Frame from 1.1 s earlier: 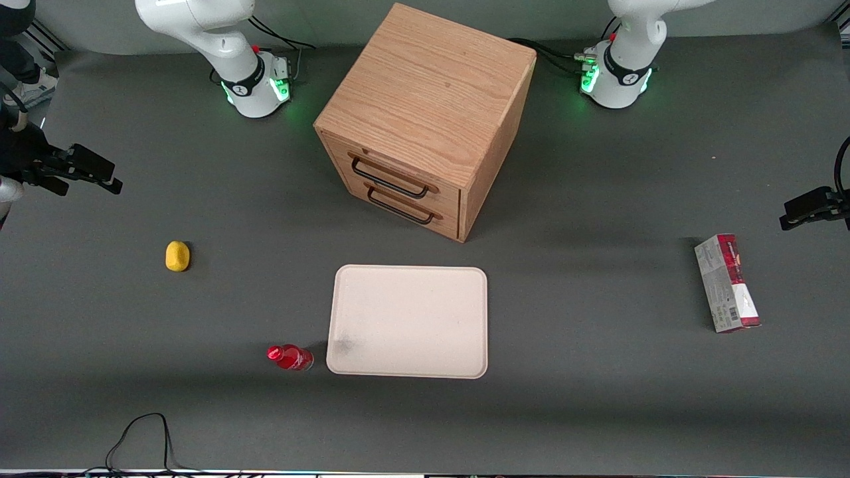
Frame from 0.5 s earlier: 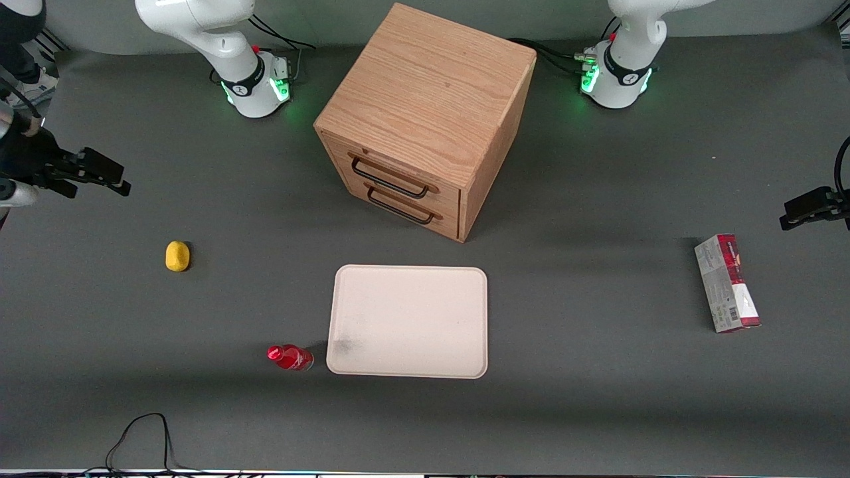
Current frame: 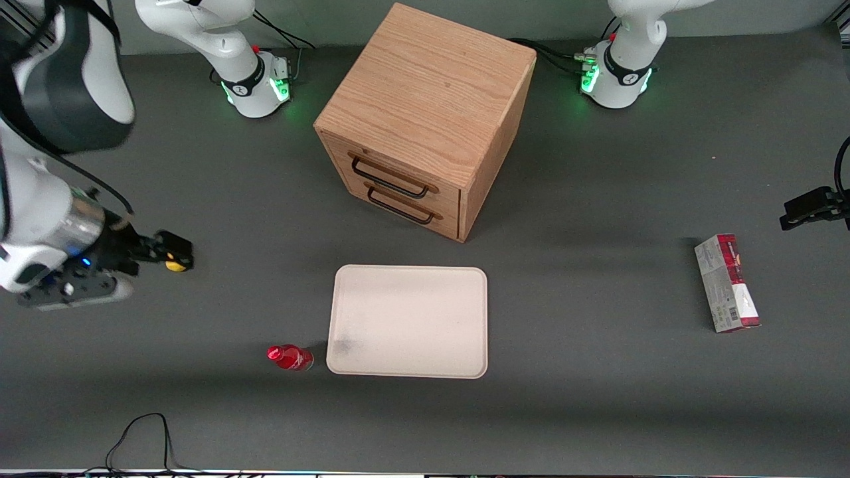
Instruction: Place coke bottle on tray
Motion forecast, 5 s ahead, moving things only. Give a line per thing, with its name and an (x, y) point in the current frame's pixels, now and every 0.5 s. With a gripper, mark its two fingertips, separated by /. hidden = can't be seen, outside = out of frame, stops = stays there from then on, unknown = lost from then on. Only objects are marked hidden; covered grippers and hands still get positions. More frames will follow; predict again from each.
red coke bottle: (291, 357) (291, 357) (291, 357) (291, 357) (288, 358) (280, 351) (275, 317) (329, 327) (345, 343) stops
gripper: (139, 269)/(189, 263) (210, 336)/(256, 327) (255, 359)/(297, 351) (262, 359)/(300, 351) (275, 358)/(289, 355) (253, 352)/(269, 350) (253, 309)/(271, 307) (315, 324)/(331, 323) (330, 339)/(345, 338) (312, 345)/(349, 343) (211, 301)/(261, 295)

